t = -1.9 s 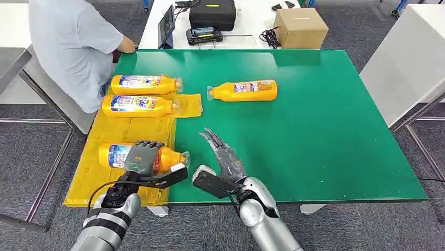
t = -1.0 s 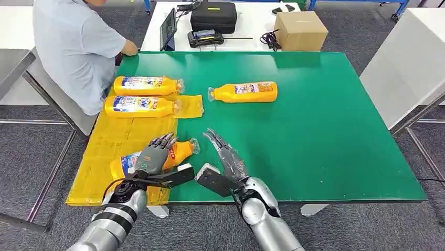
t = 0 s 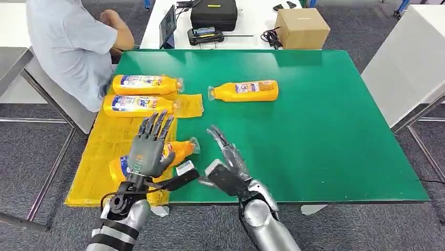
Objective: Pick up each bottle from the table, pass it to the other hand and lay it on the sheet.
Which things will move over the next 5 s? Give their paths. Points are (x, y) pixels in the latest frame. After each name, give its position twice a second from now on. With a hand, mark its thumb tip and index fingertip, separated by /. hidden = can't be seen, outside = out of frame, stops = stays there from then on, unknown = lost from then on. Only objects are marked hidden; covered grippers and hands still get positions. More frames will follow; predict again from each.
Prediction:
orange detergent bottle: (153, 159) (152, 158) (152, 158) (148, 156) (144, 154) (135, 138) (130, 128) (132, 126) (137, 120) stops
orange detergent bottle: (244, 91) (246, 94) (254, 103) (252, 125) (251, 148) (250, 157) (250, 157) (251, 157) (250, 154) stops
left robot hand: (173, 153)/(172, 116) (189, 161)/(166, 120) (184, 164)/(152, 124) (187, 171)/(157, 128) (190, 178)/(161, 131) (196, 182)/(169, 132) (200, 185)/(175, 135) (202, 188)/(179, 139) (208, 187)/(189, 137) (213, 186)/(196, 134) (216, 184)/(198, 133)
right robot hand: (199, 180)/(208, 129) (234, 159)/(259, 122) (269, 155)/(310, 120) (262, 166)/(294, 129) (256, 176)/(277, 138) (248, 177)/(263, 139) (246, 176)/(260, 139) (251, 176)/(264, 142) (259, 170)/(270, 138) stops
person's right hand: (104, 17)/(106, 12) (176, 38)/(182, 43) (234, 98)/(229, 113) (202, 115)/(197, 129) (169, 131)/(165, 145) (154, 130)/(147, 141) (148, 106)/(142, 117) (144, 86)/(142, 100) (149, 98)/(153, 116) (143, 83)/(148, 95) (129, 51)/(136, 53)
person's left hand: (104, 17)/(102, 13) outside outside outside (121, 53)/(124, 58) (121, 53)/(125, 58) (121, 53)/(125, 58) (121, 54)/(125, 59) (121, 56)/(124, 61) (118, 57)/(123, 61) (117, 53)/(124, 57)

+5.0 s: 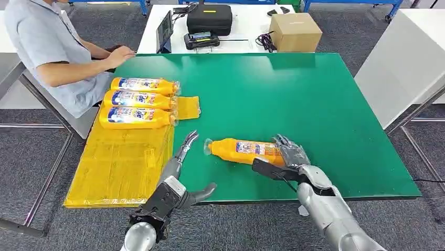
orange detergent bottle: (248, 152) (248, 153) (248, 153) (238, 155) (238, 155) (242, 149) (237, 149) (229, 145) (221, 140) (206, 137) (187, 142)
left robot hand: (216, 184)/(198, 133) (215, 184)/(198, 133) (215, 184)/(198, 133) (215, 186)/(197, 135) (215, 186)/(198, 135) (218, 187)/(207, 132) (209, 177)/(187, 128) (192, 167)/(175, 130) (176, 163)/(170, 143) (185, 166)/(172, 147) (184, 164)/(173, 137)
right robot hand: (262, 171)/(273, 138) (261, 171)/(272, 138) (255, 173)/(267, 139) (248, 177)/(257, 143) (248, 177)/(257, 142) (252, 174)/(264, 144) (252, 176)/(261, 145) (246, 174)/(252, 143) (240, 170)/(245, 138) (226, 169)/(229, 133) (212, 174)/(212, 135)

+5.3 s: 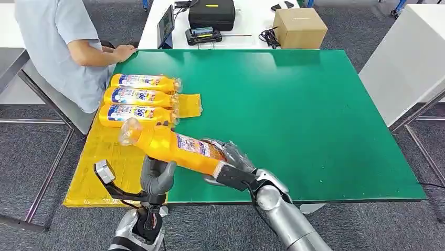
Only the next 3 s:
orange detergent bottle: (179, 148) (179, 149) (180, 148) (182, 147) (184, 146) (165, 137) (145, 145)
left robot hand: (174, 162)/(170, 125) (175, 160)/(168, 126) (177, 158)/(166, 127) (182, 157)/(164, 127) (186, 156)/(163, 128) (179, 147)/(159, 113) (163, 157)/(155, 124)
right robot hand: (205, 178)/(204, 139) (204, 179)/(203, 141) (203, 179)/(203, 141) (204, 178)/(204, 140) (205, 178)/(205, 139) (207, 182)/(212, 140) (217, 181)/(223, 137)

